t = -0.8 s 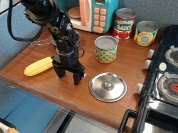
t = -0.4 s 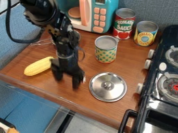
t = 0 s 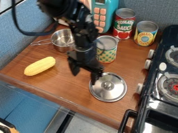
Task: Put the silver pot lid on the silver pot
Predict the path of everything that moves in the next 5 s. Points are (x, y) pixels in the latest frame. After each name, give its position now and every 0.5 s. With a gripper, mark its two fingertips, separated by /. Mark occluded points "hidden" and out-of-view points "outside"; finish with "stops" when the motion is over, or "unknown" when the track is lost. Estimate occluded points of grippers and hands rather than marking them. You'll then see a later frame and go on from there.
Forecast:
silver pot lid: (108, 87) (108, 87) (108, 87) (108, 87) (106, 87) (103, 89) (99, 92) (98, 92) (98, 92) (98, 91) (96, 86)
black robot gripper: (75, 76)/(93, 85) (98, 75)/(116, 85) (102, 79)/(119, 89) (102, 82)/(116, 91) (105, 83)/(112, 87) (105, 85)/(108, 87) (99, 82)/(111, 90) (92, 85)/(109, 96) (91, 91)/(104, 99) (94, 92)/(99, 95) (92, 86)/(97, 89)

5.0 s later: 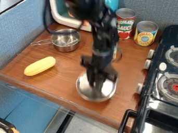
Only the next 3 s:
silver pot lid: (96, 86) (77, 48) (67, 39) (59, 37) (61, 36) (64, 35) (66, 37)
black robot gripper: (92, 86)/(97, 89) (73, 50)/(79, 51) (64, 41)/(69, 41) (57, 38)/(62, 39) (58, 37)/(63, 37) (61, 36)/(67, 37) (60, 37)/(71, 38)

